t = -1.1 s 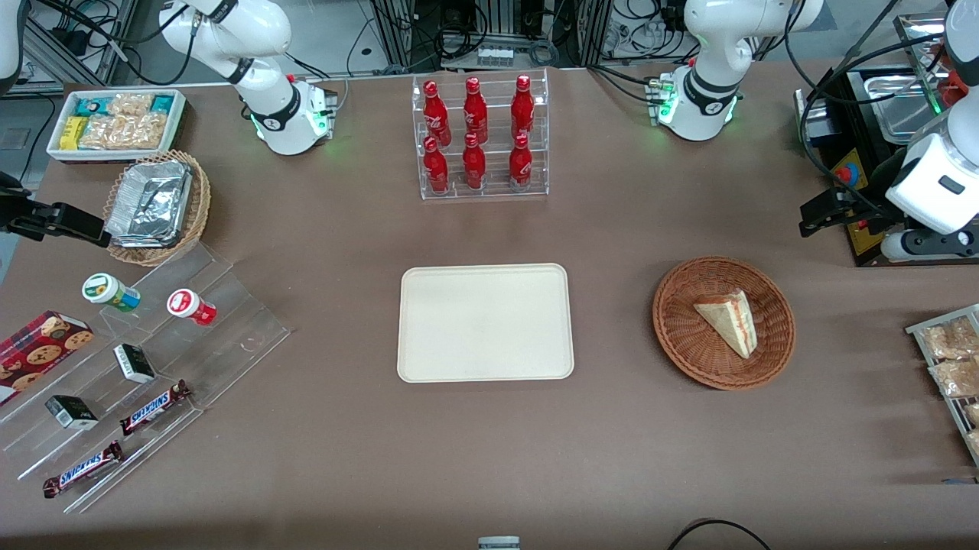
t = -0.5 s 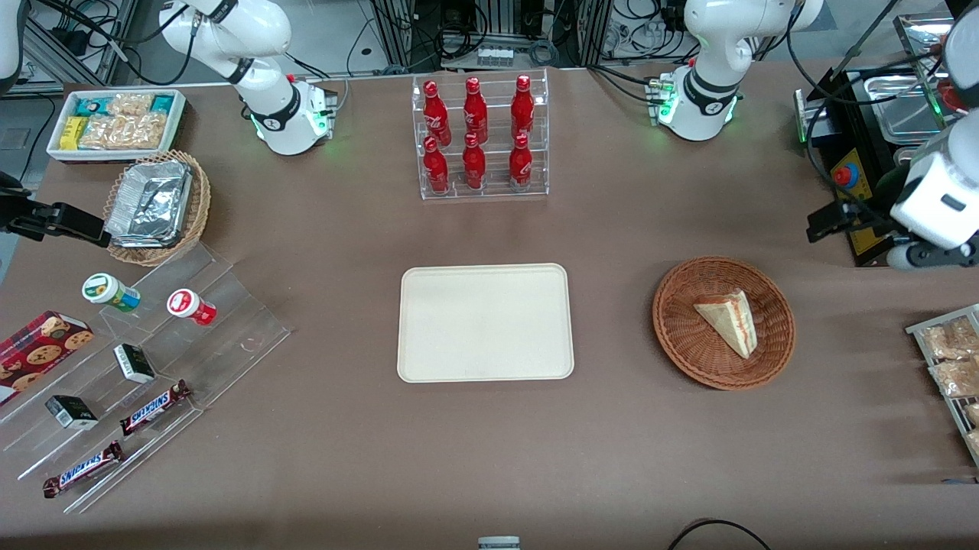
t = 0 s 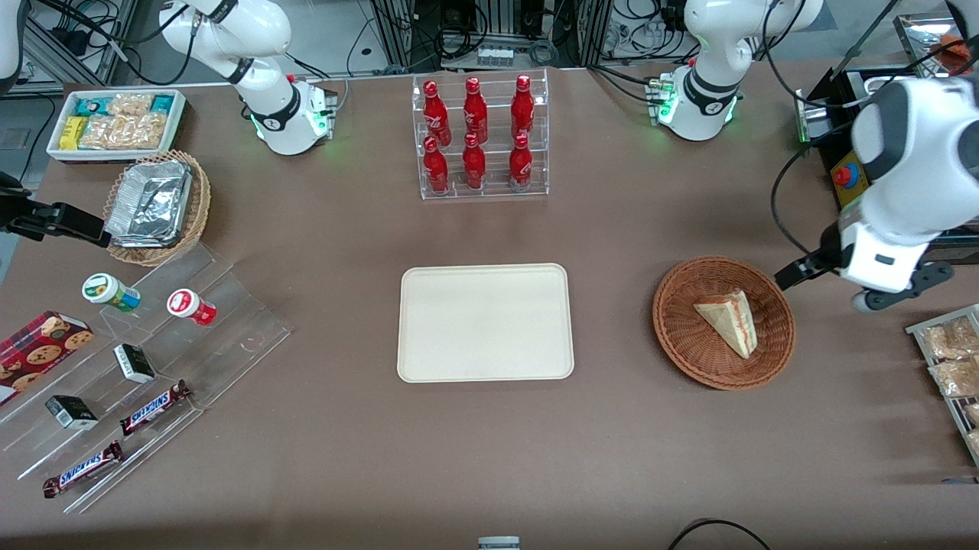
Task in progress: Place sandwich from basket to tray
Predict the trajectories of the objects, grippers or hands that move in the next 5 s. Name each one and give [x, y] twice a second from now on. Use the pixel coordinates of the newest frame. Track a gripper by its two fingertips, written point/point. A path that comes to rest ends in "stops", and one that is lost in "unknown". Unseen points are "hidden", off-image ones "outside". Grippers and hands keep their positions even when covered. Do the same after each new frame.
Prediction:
triangular sandwich: [730, 321] [730, 321] [730, 321] [730, 321] [726, 321] [722, 321] [702, 318] [633, 310] [585, 312] [537, 313] [527, 315]
gripper: [783, 284]/[829, 263] [754, 295]/[789, 268] [740, 309]/[773, 283] [728, 322]/[759, 296] [723, 319]/[739, 302] [722, 312]/[727, 307] [707, 304]/[714, 301] [632, 274]/[640, 275] [560, 275]/[567, 275] [531, 294]/[537, 294] [529, 303]/[535, 303]

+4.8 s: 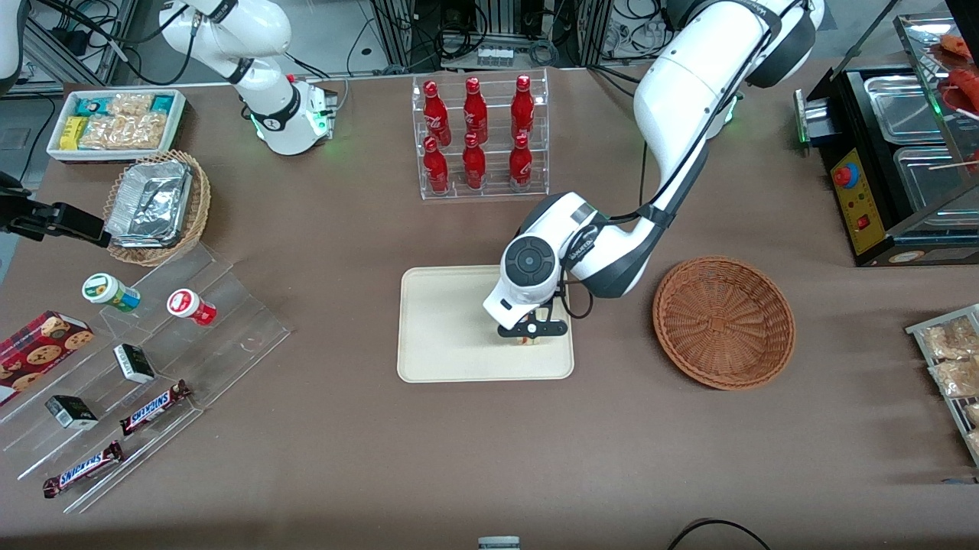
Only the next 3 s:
gripper: [528, 297]/[535, 297] [528, 305]/[535, 305] [510, 310]/[546, 307] [512, 316]/[557, 311] [593, 345]/[640, 329] [698, 338]/[748, 321] [786, 277]/[848, 275]

